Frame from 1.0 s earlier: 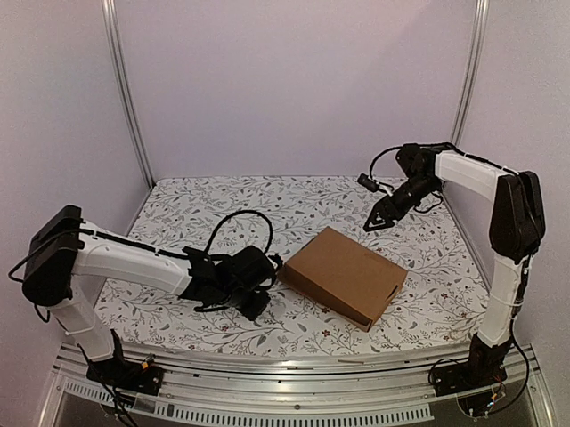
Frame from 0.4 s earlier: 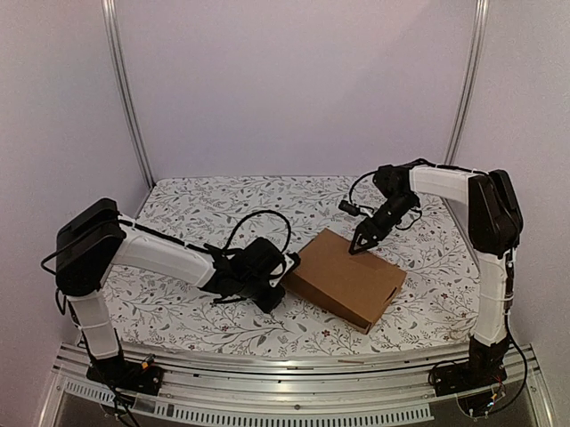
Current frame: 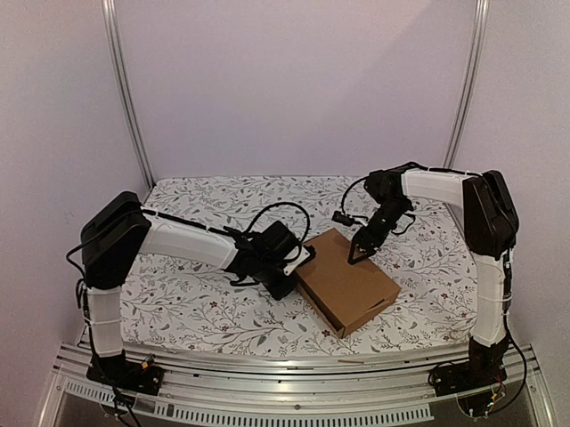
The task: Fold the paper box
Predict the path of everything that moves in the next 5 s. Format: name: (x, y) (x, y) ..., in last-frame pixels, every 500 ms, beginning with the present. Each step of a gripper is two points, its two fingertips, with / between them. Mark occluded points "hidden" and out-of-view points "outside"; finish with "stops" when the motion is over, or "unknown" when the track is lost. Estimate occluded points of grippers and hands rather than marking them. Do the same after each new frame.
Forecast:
brown cardboard box: (346, 280) (337, 285) (338, 284) (335, 285) (333, 286) (333, 287) (329, 290) (327, 291) (327, 292) (321, 294) (317, 296)
robot's left gripper: (288, 284)/(291, 288) (256, 274)/(260, 278) (279, 265)/(281, 267) (272, 262)/(276, 266) (271, 307)/(274, 312) (307, 337)/(309, 341) (311, 343)/(313, 347) (295, 336)/(297, 340) (249, 275)/(253, 279) (277, 260)/(280, 262) (279, 258)/(282, 260)
robot's right gripper: (350, 264)/(356, 256) (350, 263)/(356, 255) (351, 268)/(357, 259) (351, 270)/(358, 261) (380, 265)/(385, 256) (399, 288)/(399, 280) (389, 310)/(388, 302) (385, 316)/(383, 307) (381, 281)/(381, 271) (360, 271)/(361, 263) (361, 282)/(363, 275)

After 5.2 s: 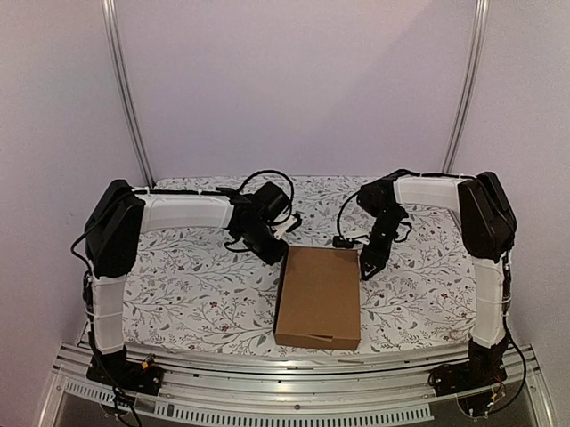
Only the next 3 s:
brown cardboard box: (319, 296) (313, 295) (313, 295) (320, 299) (321, 294) (311, 276) (311, 274)
robot's left gripper: (276, 258)/(279, 260) (290, 247)/(292, 248) (295, 248)/(297, 249) (268, 264)/(272, 266) (281, 300)/(284, 303) (255, 262)/(262, 266) (194, 214)/(230, 232)
robot's right gripper: (364, 279)/(367, 271) (363, 280)/(366, 272) (365, 282)/(369, 275) (375, 284)/(379, 271) (367, 313)/(369, 303) (358, 265)/(364, 256) (403, 219)/(425, 194)

